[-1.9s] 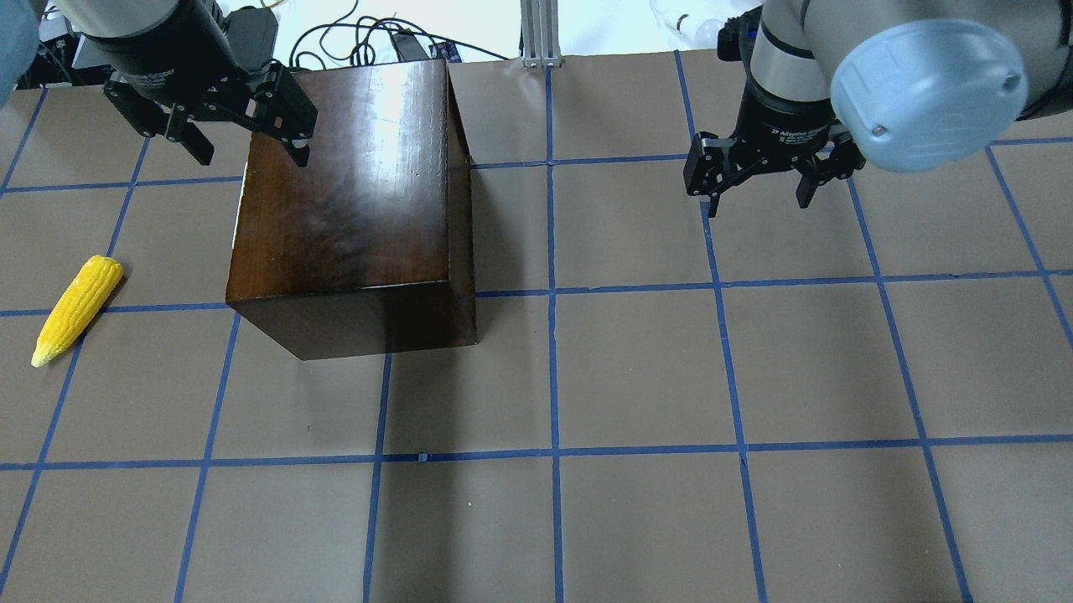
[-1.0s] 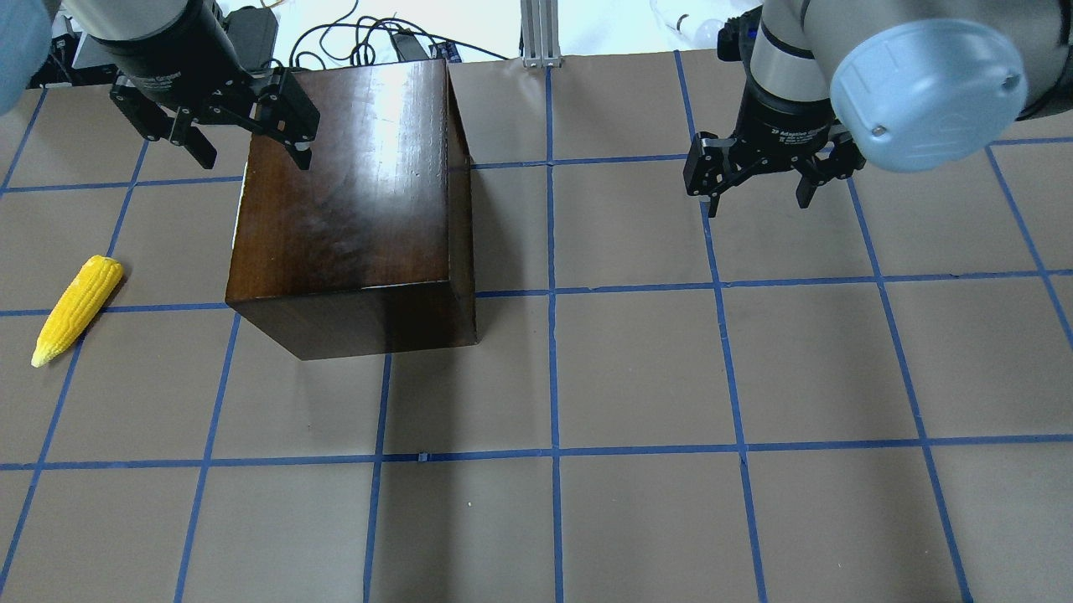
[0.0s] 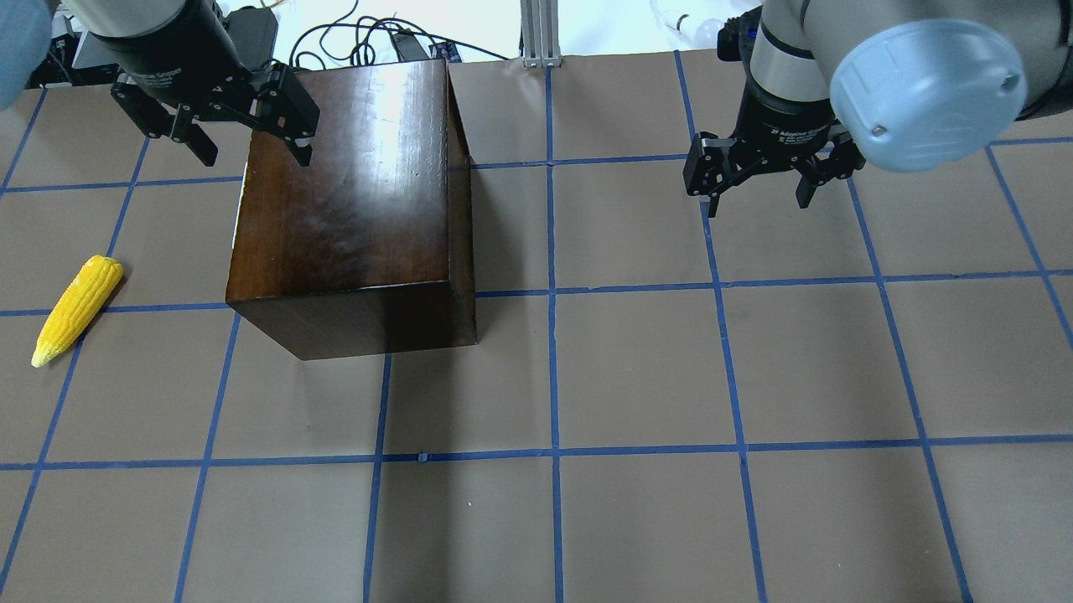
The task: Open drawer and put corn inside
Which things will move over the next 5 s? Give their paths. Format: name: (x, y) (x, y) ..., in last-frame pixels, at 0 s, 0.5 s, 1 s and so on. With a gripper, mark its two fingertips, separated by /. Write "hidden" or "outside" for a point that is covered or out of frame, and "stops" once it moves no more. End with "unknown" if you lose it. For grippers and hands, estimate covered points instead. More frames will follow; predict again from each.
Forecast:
robot's left gripper: (219, 160)/(305, 159) (166, 155)/(250, 151) (108, 173)/(181, 164) (114, 197)/(173, 186) (150, 202)/(200, 190) (180, 209)/(226, 196) (192, 216)/(238, 199) (202, 219)/(245, 202) (209, 222)/(251, 204) (215, 228)/(257, 211) (215, 229)/(257, 212)

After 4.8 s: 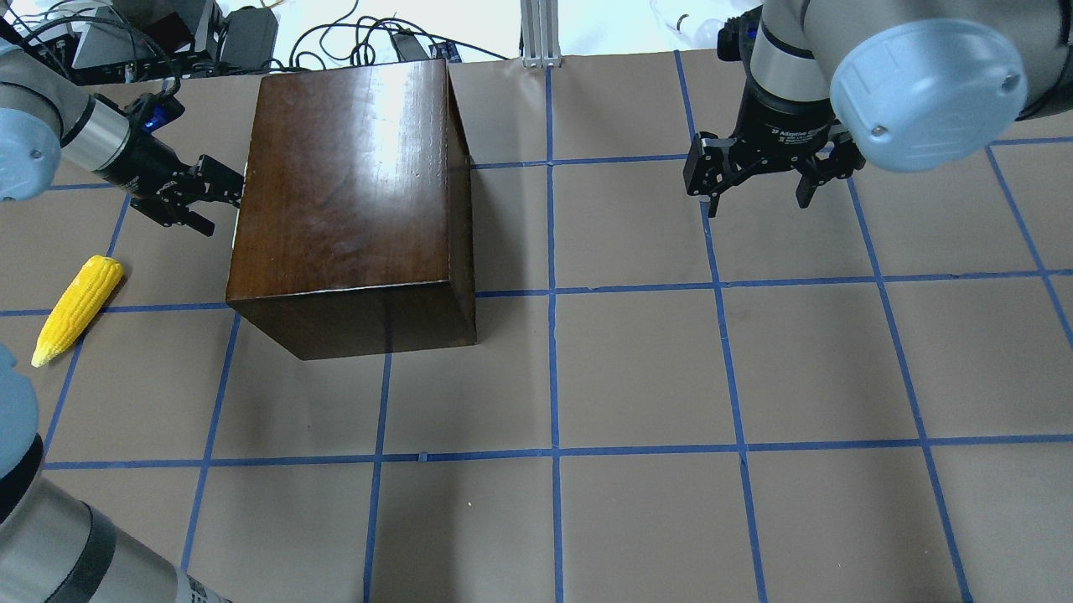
wooden drawer with dark front: hidden hidden (277, 206) (260, 209) (242, 211) (228, 214) (219, 216) stops
robot's left gripper: (217, 230)/(259, 213) (211, 226)/(254, 211) (196, 227)/(242, 214) (173, 229)/(220, 216) (156, 230)/(204, 217) (143, 234)/(190, 220) (128, 239)/(175, 224) (125, 239)/(171, 224) (117, 232)/(165, 217) (68, 216)/(122, 206) (26, 234)/(79, 240)

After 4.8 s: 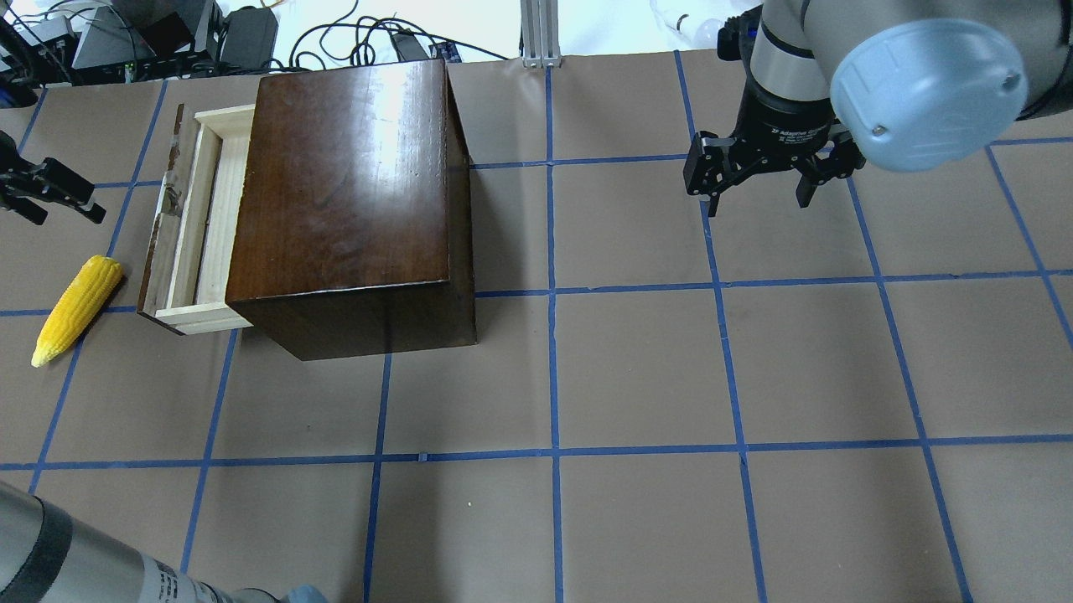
yellow corn cob: (77, 310) (77, 310) (77, 310) (77, 310) (77, 310) (78, 310) (79, 310) (68, 298) (29, 263) (63, 231) (113, 199)
robot's left gripper: (39, 223)/(93, 223) (31, 247)/(82, 257) (46, 272)/(95, 286) (57, 291)/(106, 301) (64, 296)/(113, 302) (81, 301)/(109, 304) (88, 301)/(103, 303) (81, 293)/(97, 295) (43, 260)/(59, 262) (14, 215)/(32, 217) (84, 168)/(104, 166)

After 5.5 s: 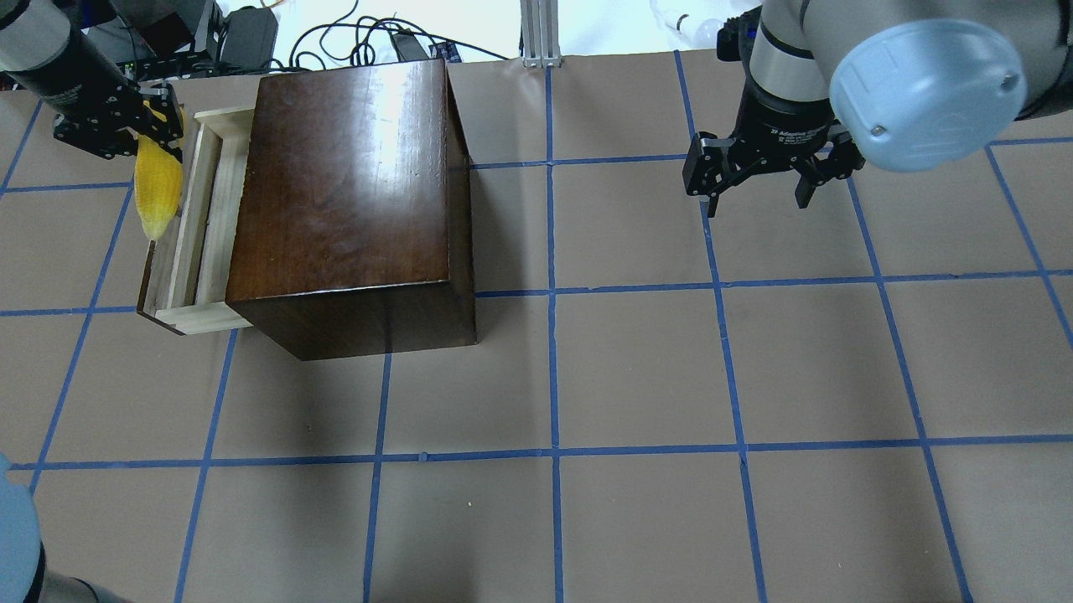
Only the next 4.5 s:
yellow corn cob: (159, 171) (171, 183) (187, 198) (200, 202) (213, 202) stops
robot's left gripper: (160, 165)/(179, 159) (188, 183)/(205, 179) (197, 195)/(214, 192) (180, 189)/(216, 182) (148, 180)/(212, 168) (137, 149)/(209, 139) (192, 124)/(277, 120) (228, 164)/(317, 165) stops

